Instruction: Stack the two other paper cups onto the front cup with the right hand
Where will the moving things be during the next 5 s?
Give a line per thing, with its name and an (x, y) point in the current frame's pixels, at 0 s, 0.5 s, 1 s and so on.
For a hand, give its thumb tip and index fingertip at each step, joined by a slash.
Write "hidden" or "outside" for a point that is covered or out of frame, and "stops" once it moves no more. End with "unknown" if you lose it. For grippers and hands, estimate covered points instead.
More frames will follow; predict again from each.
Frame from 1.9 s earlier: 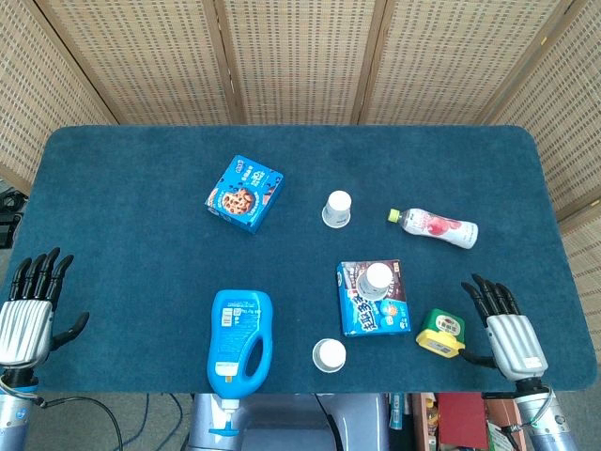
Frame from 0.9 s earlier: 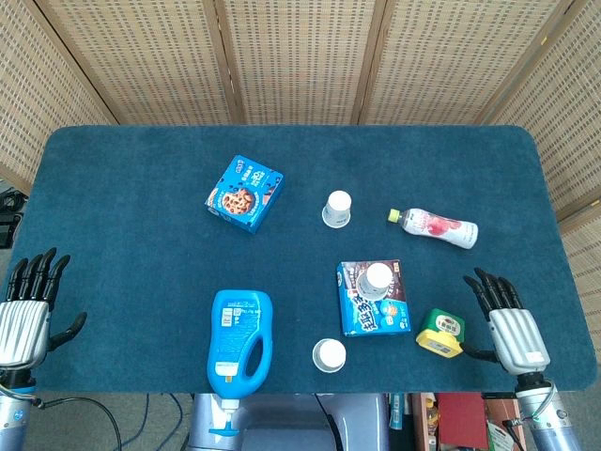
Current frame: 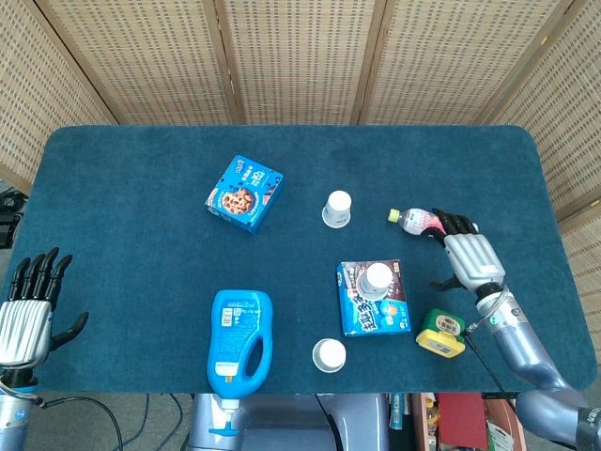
white paper cup: (375, 281) (375, 281) (375, 281) (375, 281) (375, 281) (374, 282) (373, 286) (360, 313) (351, 335) (342, 347) (340, 351)
right robot hand: (431, 284)/(422, 233) (409, 293)/(397, 244) (399, 296)/(387, 250) (390, 295)/(378, 252) (381, 294)/(371, 256) (379, 294)/(373, 262) (380, 299)/(374, 266) (370, 328)/(362, 294) (362, 351)/(352, 317) (354, 363)/(343, 329) (352, 366)/(340, 333)

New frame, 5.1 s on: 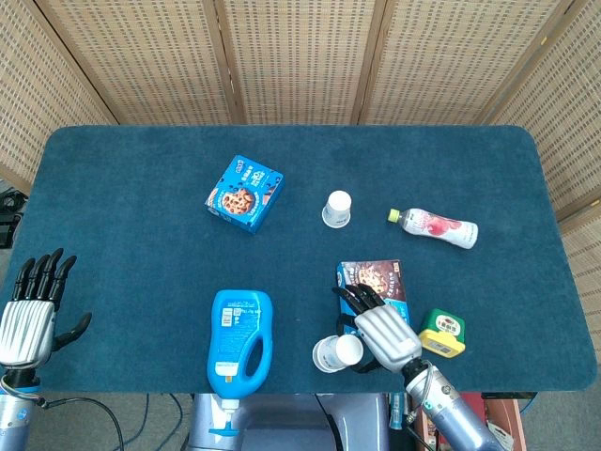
right robot hand: (351, 366)/(340, 334) (350, 366)/(340, 334) (346, 371)/(334, 339) (358, 354)/(340, 312) (368, 314)/(353, 266) (367, 275)/(352, 222) (353, 256)/(339, 203) (342, 240)/(330, 192) (338, 229)/(326, 186) (342, 228)/(331, 188) (345, 229)/(335, 196)

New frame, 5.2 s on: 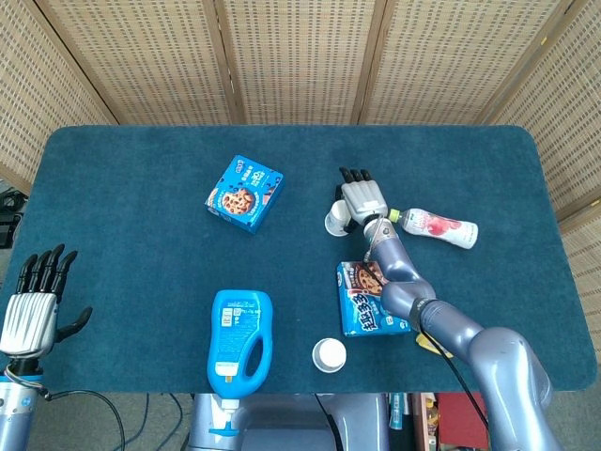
white paper cup: (339, 218) (340, 221) (340, 222) (358, 248) (368, 289) (364, 321) (350, 345) (341, 354) (338, 351) (332, 353) (331, 354)
right robot hand: (346, 229)/(336, 199) (346, 231)/(338, 203) (347, 234)/(338, 205) (365, 263)/(358, 231) (377, 306)/(369, 272) (374, 339)/(365, 306) (362, 363)/(349, 329) (353, 371)/(340, 338) (349, 367)/(335, 335) (351, 367)/(331, 328) (394, 359)/(381, 308)

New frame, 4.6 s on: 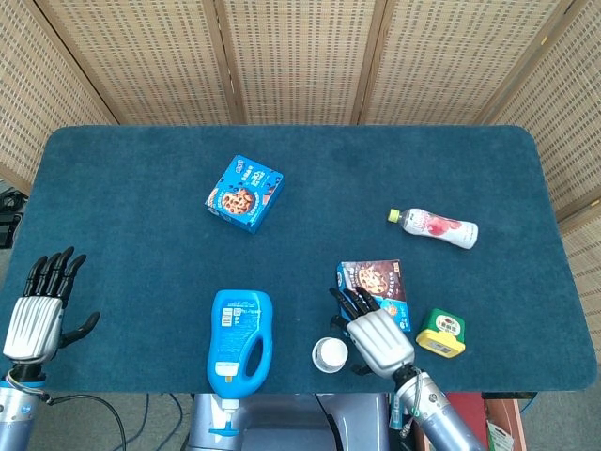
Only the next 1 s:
right robot hand: (352, 367)/(331, 326) (404, 356)/(394, 303) (456, 345)/(457, 281)

